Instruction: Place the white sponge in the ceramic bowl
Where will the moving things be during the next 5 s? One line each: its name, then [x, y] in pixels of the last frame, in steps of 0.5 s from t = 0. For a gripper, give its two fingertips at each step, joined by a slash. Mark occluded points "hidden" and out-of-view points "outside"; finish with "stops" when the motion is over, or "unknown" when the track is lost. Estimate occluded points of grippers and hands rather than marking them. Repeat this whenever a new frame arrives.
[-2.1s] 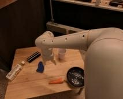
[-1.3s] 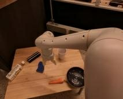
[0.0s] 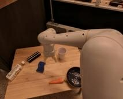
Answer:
robot's right gripper: [44, 61]/[56, 60] [48, 56]/[58, 58] [46, 57]/[56, 60] [44, 56]/[54, 59] [44, 58]/[53, 61] [42, 58]/[52, 61] [42, 59]/[51, 61] [41, 60]/[50, 62] [40, 61]/[50, 63] [39, 62]/[48, 64] [38, 63]/[47, 65]

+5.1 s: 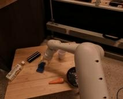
blue and white sponge: [41, 67] [41, 67] [41, 67] [41, 67] [41, 67] [41, 67] [41, 67] [39, 68] [37, 68] [39, 67] [43, 64]
robot's right gripper: [38, 63]/[47, 65] [38, 63]/[47, 65] [37, 64]/[47, 65] [37, 64]/[46, 66] [36, 65]/[46, 66] [36, 65]/[45, 66] [35, 65]/[45, 66] [38, 66]/[42, 66] [38, 66]/[41, 67] [39, 65]/[42, 66] [43, 61]/[46, 61]

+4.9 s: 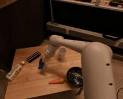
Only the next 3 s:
blue and white sponge: [42, 64] [46, 63] [48, 60] [53, 62] [61, 65] [68, 68] [75, 71]
robot's right gripper: [42, 61]/[45, 62] [47, 60]/[49, 61] [49, 58]/[52, 58] [55, 59]/[57, 60] [64, 61]/[66, 62] [72, 64]/[75, 65] [75, 67]/[82, 71]

